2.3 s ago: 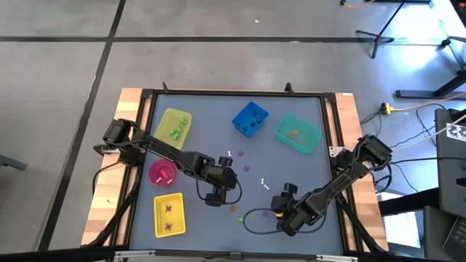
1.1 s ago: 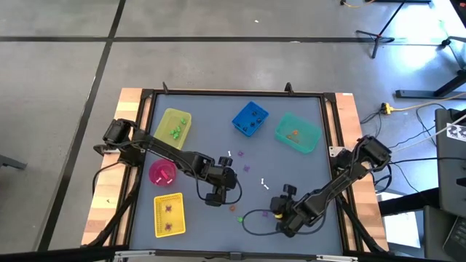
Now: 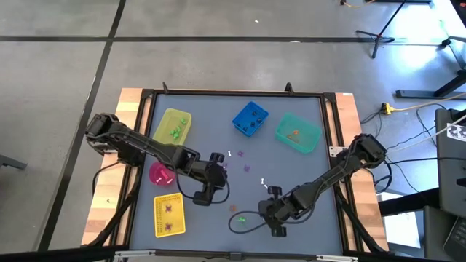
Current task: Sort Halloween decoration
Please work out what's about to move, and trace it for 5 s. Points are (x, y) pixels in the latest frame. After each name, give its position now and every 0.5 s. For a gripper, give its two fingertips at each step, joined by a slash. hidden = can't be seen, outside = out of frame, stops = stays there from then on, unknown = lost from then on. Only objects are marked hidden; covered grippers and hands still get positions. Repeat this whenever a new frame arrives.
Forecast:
purple toy spider: hidden hidden hidden hidden hidden hidden hidden hidden (201, 185) (179, 197) (173, 200)
robot's left gripper: (226, 180)/(223, 189) (226, 181)/(223, 189) (226, 181)/(224, 189) (227, 180)/(224, 188) (227, 180)/(224, 188) (226, 180)/(224, 188) (220, 179)/(218, 187) (201, 173)/(199, 182) (194, 155)/(194, 164) (191, 145)/(191, 154) (191, 145)/(191, 154)
robot's right gripper: (266, 217)/(266, 211) (270, 215)/(270, 206) (270, 216)/(268, 205) (269, 213)/(268, 207) (269, 212)/(269, 208) (268, 213)/(267, 209) (256, 209)/(255, 205) (230, 199)/(229, 195) (203, 191)/(201, 187) (177, 202)/(175, 198) (176, 205)/(174, 200)

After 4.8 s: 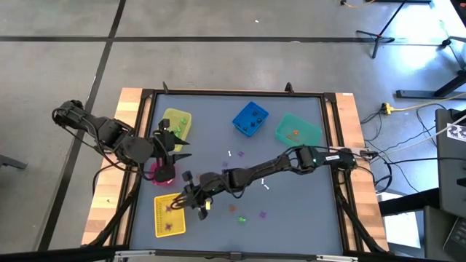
robot's left gripper: (191, 145)/(191, 154) (191, 145)/(191, 155) (190, 153)/(190, 162) (172, 188)/(172, 196) (176, 204)/(178, 212) (176, 202)/(181, 208) (178, 199)/(183, 204) (172, 199)/(178, 204) (168, 203)/(174, 208) (174, 199)/(180, 203) (167, 209)/(173, 214)

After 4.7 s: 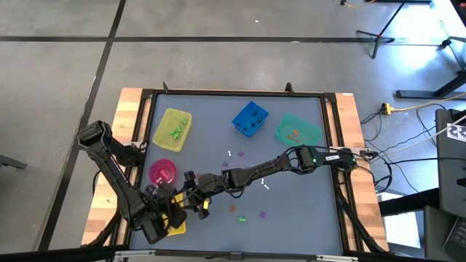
robot's left gripper: (174, 201)/(180, 206) (169, 208)/(174, 214) (173, 209)/(179, 214) (173, 207)/(178, 212) (175, 207)/(177, 209) (175, 208)/(175, 208) (183, 197)/(185, 201) (195, 173)/(198, 181) (201, 167)/(204, 175) (210, 166)/(212, 174) (210, 167)/(212, 174)
robot's right gripper: (179, 207)/(175, 195) (177, 205)/(174, 192) (177, 205)/(174, 192) (176, 205)/(173, 192) (177, 206)/(173, 193) (179, 206)/(175, 193) (211, 192)/(207, 180) (245, 181)/(240, 169) (261, 170)/(258, 158) (248, 173)/(245, 162) (260, 183)/(255, 172)

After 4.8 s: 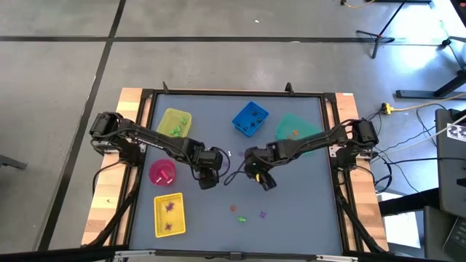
robot's left gripper: (210, 167)/(212, 174) (210, 167)/(212, 174) (210, 166)/(212, 174) (210, 166)/(212, 174) (211, 167)/(214, 174) (212, 167)/(214, 174) (212, 167)/(214, 174) (213, 167)/(215, 175) (221, 178)/(220, 185) (228, 176)/(227, 184) (227, 174)/(226, 181)
robot's right gripper: (254, 181)/(250, 171) (264, 182)/(257, 173) (265, 184)/(257, 176) (266, 184)/(257, 177) (265, 184)/(259, 178) (263, 182)/(260, 180) (262, 181)/(261, 180) (257, 181)/(256, 180) (234, 180)/(234, 179) (226, 179)/(226, 178) (226, 179)/(226, 178)

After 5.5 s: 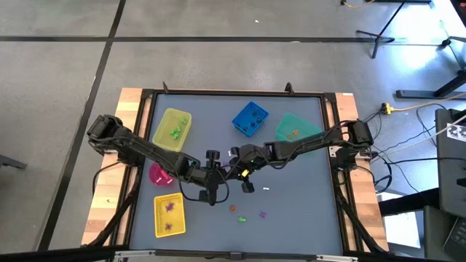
robot's left gripper: (226, 172)/(225, 180) (225, 175)/(225, 179) (225, 177)/(225, 178) (225, 177)/(225, 178) (225, 177)/(225, 178) (225, 177)/(225, 177) (196, 178)/(196, 178) (170, 175)/(170, 175) (163, 173)/(163, 174) (171, 172)/(173, 179) (200, 169)/(202, 175)

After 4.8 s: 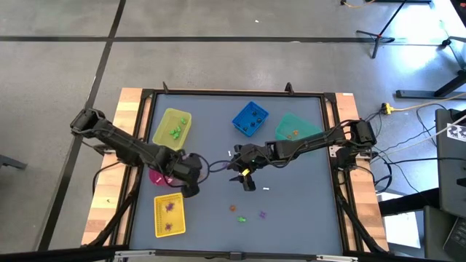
robot's left gripper: (193, 173)/(196, 180) (199, 171)/(202, 178) (199, 171)/(202, 177) (199, 171)/(202, 178) (198, 173)/(201, 179) (199, 174)/(201, 178) (199, 175)/(201, 178) (214, 185)/(215, 188) (231, 187)/(231, 189) (235, 188)/(234, 190) (237, 187)/(236, 189)
robot's right gripper: (229, 180)/(228, 170) (230, 180)/(228, 170) (230, 180)/(228, 170) (230, 180)/(228, 170) (230, 180)/(228, 170) (230, 180)/(228, 170) (230, 180)/(228, 170) (235, 179)/(233, 169) (238, 193)/(233, 182) (235, 191)/(230, 180) (233, 193)/(228, 183)

